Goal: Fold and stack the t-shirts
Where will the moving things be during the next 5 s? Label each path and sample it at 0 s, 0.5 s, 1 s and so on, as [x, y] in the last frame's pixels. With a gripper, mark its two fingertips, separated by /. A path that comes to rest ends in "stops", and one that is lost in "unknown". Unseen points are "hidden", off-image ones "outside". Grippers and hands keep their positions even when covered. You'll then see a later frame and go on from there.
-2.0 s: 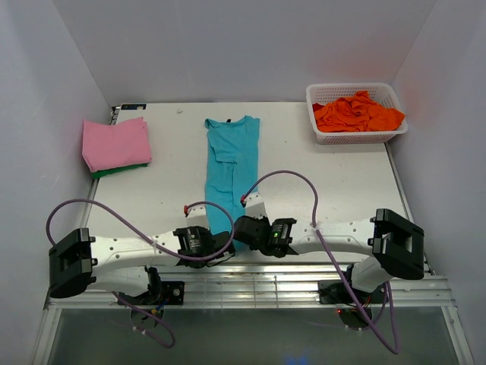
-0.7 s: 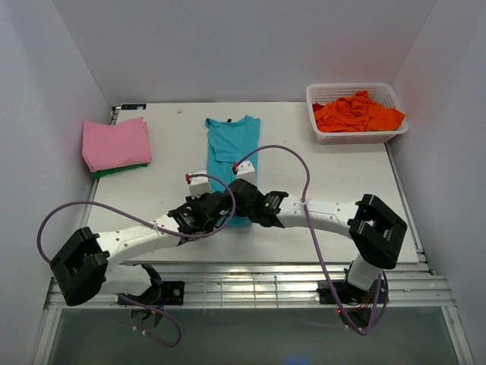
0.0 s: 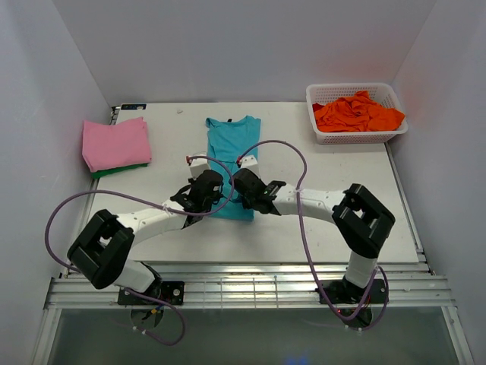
robot's left gripper: [213, 186]/[213, 186] [212, 178]/[212, 178] [211, 175]/[211, 175] [208, 172]/[219, 169] [202, 138]/[216, 134] [224, 189]/[224, 189] [226, 189]/[226, 189] [226, 198]/[226, 198] [226, 204]/[226, 204] [228, 216]/[228, 216] [240, 214]/[240, 214]
robot's right gripper: [249, 197]/[249, 197] [245, 180]/[245, 180] [247, 174]/[247, 174] [244, 170]/[252, 168] [245, 153]/[253, 151] [236, 176]/[236, 176] [233, 183]/[233, 183] [230, 181]/[230, 181] [232, 170]/[232, 170] [231, 159]/[231, 159] [242, 150]/[252, 146]

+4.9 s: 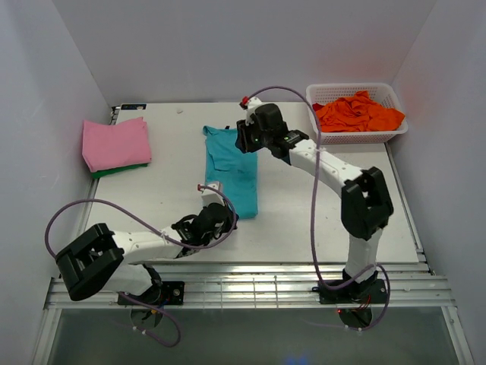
teal t-shirt: [232, 173] [232, 173] [232, 173] [232, 173] [232, 173] [232, 173] [232, 176] [232, 187] [231, 194] [228, 181] [228, 174]
robot's left gripper: [237, 216]/[237, 216] [204, 210]/[223, 204] [196, 209]/[213, 204] [201, 209]/[218, 204] [204, 209]/[218, 206] [207, 211]/[212, 210] [211, 210]/[211, 210] [214, 232]/[214, 232] [211, 228]/[211, 228] [205, 206]/[205, 206] [203, 179]/[203, 179]
robot's right gripper: [236, 145]/[242, 142] [256, 209]/[268, 205] [248, 210]/[260, 207] [249, 212]/[261, 210] [246, 210]/[258, 208] [255, 211]/[258, 210] [256, 211]/[256, 211] [258, 230]/[258, 230] [259, 227]/[259, 227] [252, 198]/[252, 198] [251, 175]/[251, 175]

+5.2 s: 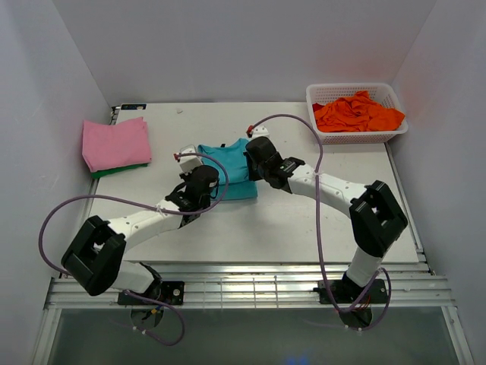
robot's left gripper: [204, 173]/[204, 173] [204, 165]/[204, 165] [207, 155]/[207, 155] [207, 155]/[207, 155] [195, 138]/[212, 131] [226, 155]/[226, 155] [234, 174]/[234, 174] [232, 177]/[232, 177] [228, 189]/[228, 189] [237, 186]/[237, 186] [232, 164]/[232, 164]
robot's right gripper: [251, 169]/[251, 169] [249, 160]/[249, 160] [249, 151]/[249, 151] [247, 150]/[247, 150] [244, 144]/[252, 142] [249, 140]/[249, 140] [238, 159]/[238, 159] [232, 160]/[232, 160] [227, 146]/[227, 146] [240, 153]/[242, 152] [240, 154]/[243, 153]

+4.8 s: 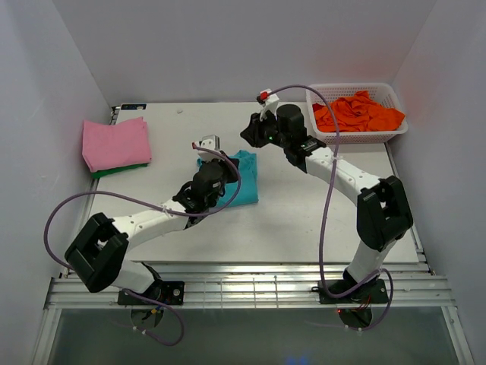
teal t-shirt: [229, 179] [229, 179] [229, 179] [229, 179] [229, 180] [230, 180] [232, 180] [229, 177] [208, 165] [189, 159] [165, 148]
robot's left gripper: [237, 160]/[237, 160] [203, 184]/[218, 180] [197, 185]/[212, 180] [198, 182]/[212, 177] [209, 183]/[222, 179] [216, 182]/[228, 178] [227, 182]/[234, 179] [225, 178]/[225, 178] [200, 163]/[200, 163] [177, 138]/[178, 138] [160, 138]/[160, 138]
robot's right gripper: [241, 134]/[244, 133] [236, 172]/[241, 169] [234, 188]/[238, 187] [235, 187]/[240, 186] [236, 187]/[240, 186] [235, 187]/[240, 186] [235, 187]/[239, 186] [239, 189]/[245, 187] [259, 181]/[266, 178] [263, 196]/[270, 193] [262, 204]/[269, 201]

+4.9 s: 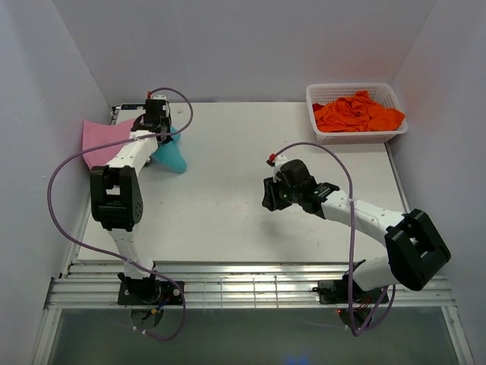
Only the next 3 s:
teal t-shirt: [167, 150] [153, 135] [139, 120] [138, 114] [131, 121] [124, 128] [118, 132]
robot's left gripper: [161, 138]/[161, 138] [142, 113]/[143, 113] [131, 110]/[132, 110] [130, 105]/[131, 105] [121, 118]/[122, 117] [114, 127]/[115, 127] [91, 133]/[106, 128]
robot's right gripper: [263, 203]/[269, 200] [260, 208]/[266, 205] [259, 209]/[265, 206] [258, 210]/[264, 207] [258, 211]/[264, 208] [260, 213]/[266, 210] [264, 220]/[270, 218]

